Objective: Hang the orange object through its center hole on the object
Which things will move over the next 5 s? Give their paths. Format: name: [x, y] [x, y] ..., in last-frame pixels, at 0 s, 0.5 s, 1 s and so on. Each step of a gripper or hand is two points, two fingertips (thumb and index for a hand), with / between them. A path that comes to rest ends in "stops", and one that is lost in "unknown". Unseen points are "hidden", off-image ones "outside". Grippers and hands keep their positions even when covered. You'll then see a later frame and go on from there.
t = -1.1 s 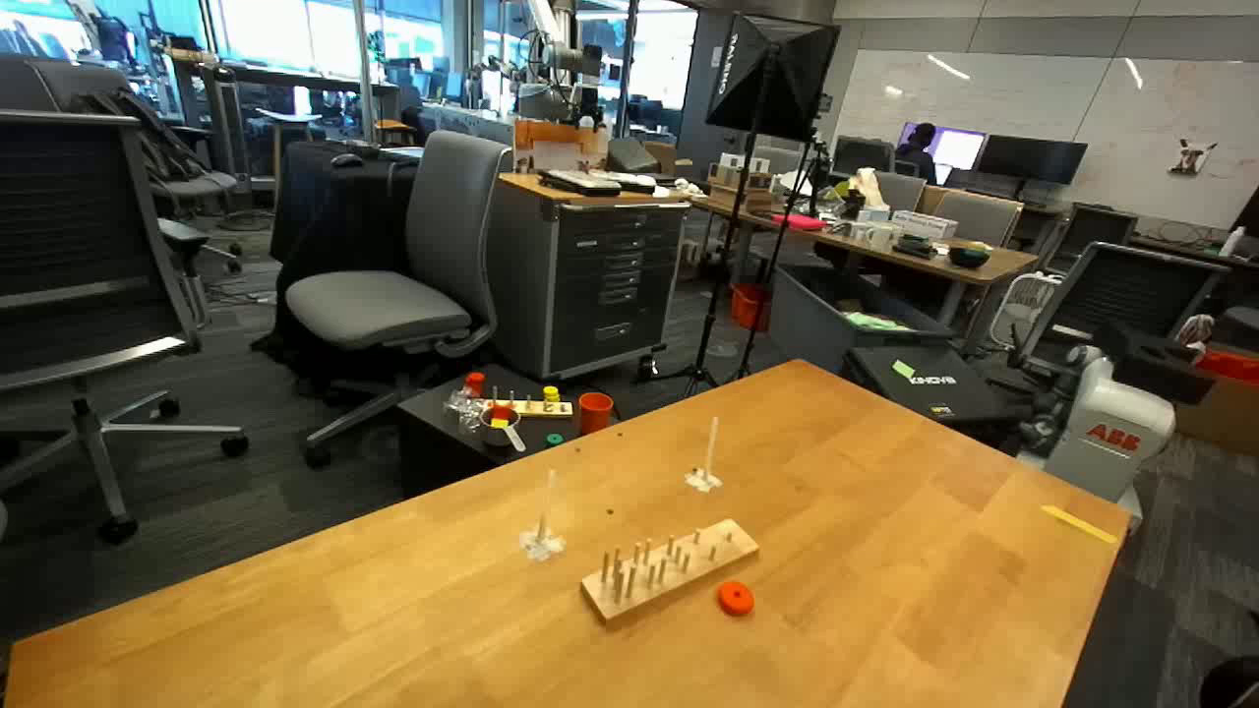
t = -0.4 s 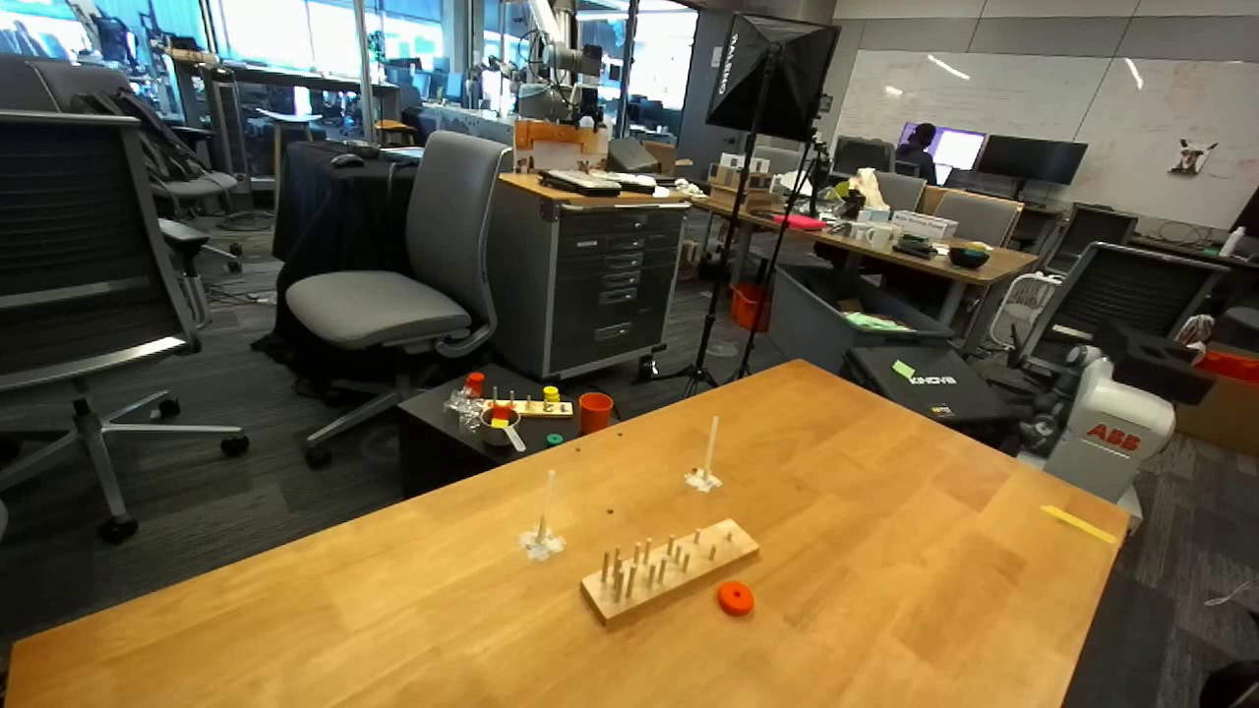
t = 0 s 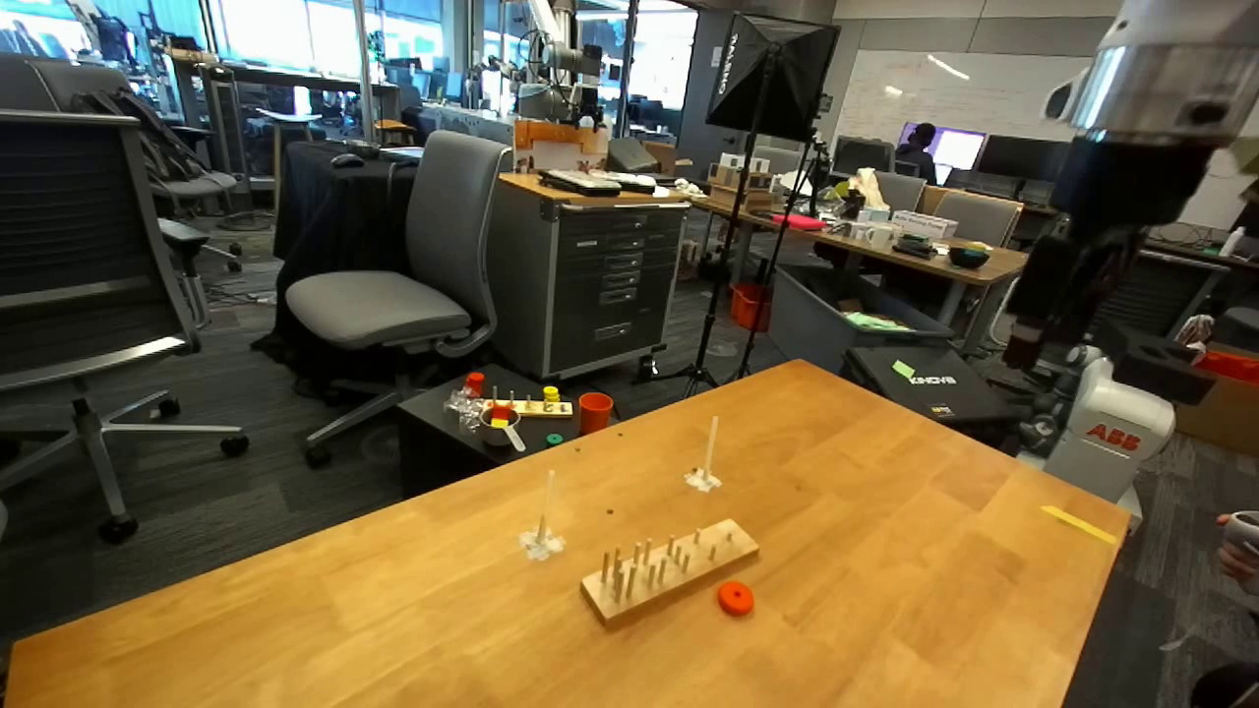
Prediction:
orange disc with center hole: [736, 598] [736, 598] [736, 598] [736, 598] [736, 598] [736, 598] [736, 598] [735, 598] [734, 596] [732, 583] [723, 547]
human hand: [1220, 519]/[1224, 551] outside outside outside outside outside outside outside outside outside [1245, 501]/[1237, 523]
gripper: [1065, 337]/[1021, 361] [999, 386]/[946, 414] [952, 450]/[895, 478] [867, 533]/[807, 564] [799, 555]/[737, 584] [763, 567]/[698, 590] [764, 574]/[697, 595] [766, 589]/[705, 609] [746, 589]/[716, 600] [746, 576]/[715, 586] [736, 539]/[706, 548]

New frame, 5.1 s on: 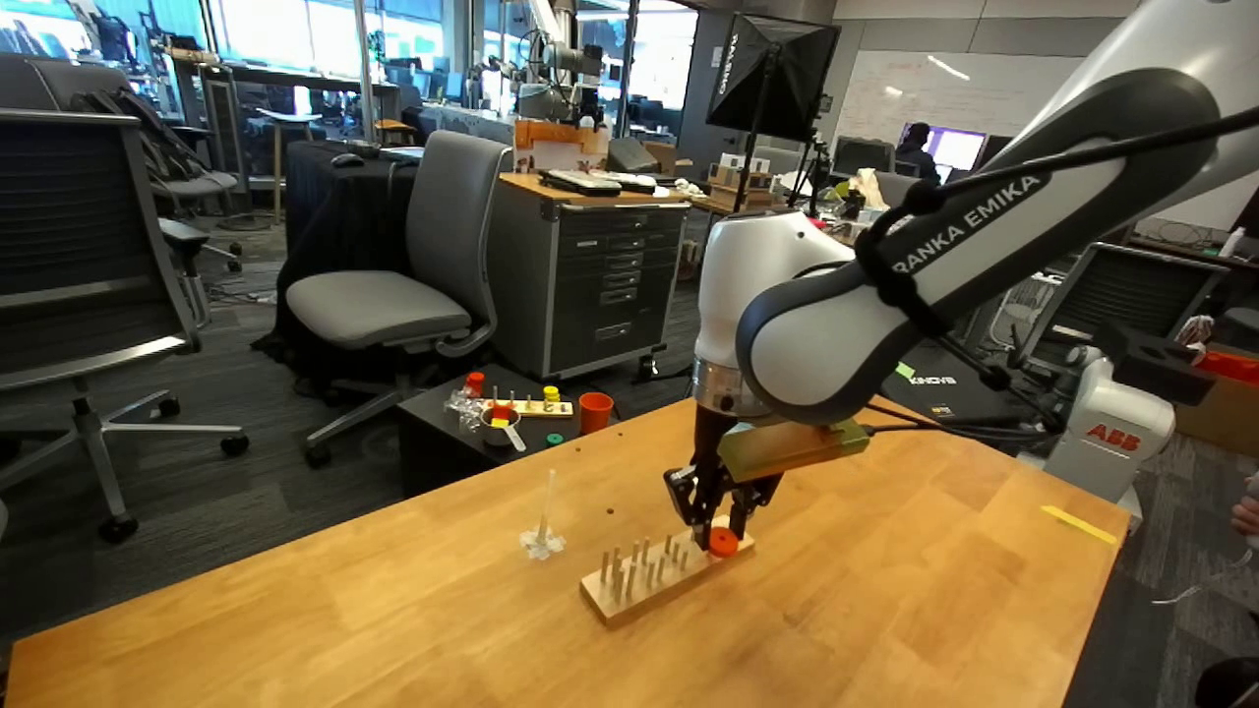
human hand: [1245, 501]/[1237, 523] [1240, 515]/[1233, 537] [1233, 519]/[1226, 543] [1222, 513]/[1216, 539] [1224, 523]/[1220, 551] [1238, 529]/[1230, 553] [1246, 536]/[1238, 560] [1249, 545]/[1243, 566] outside outside outside
gripper: [734, 536]/[704, 545] [731, 529]/[701, 537] [735, 540]/[705, 549] [727, 535]/[698, 543] [719, 531]/[689, 540] [719, 532]/[689, 540] [720, 533]/[690, 541] [723, 534]/[693, 542] [739, 547]/[709, 555] [748, 524]/[684, 541] [740, 397]/[670, 423]

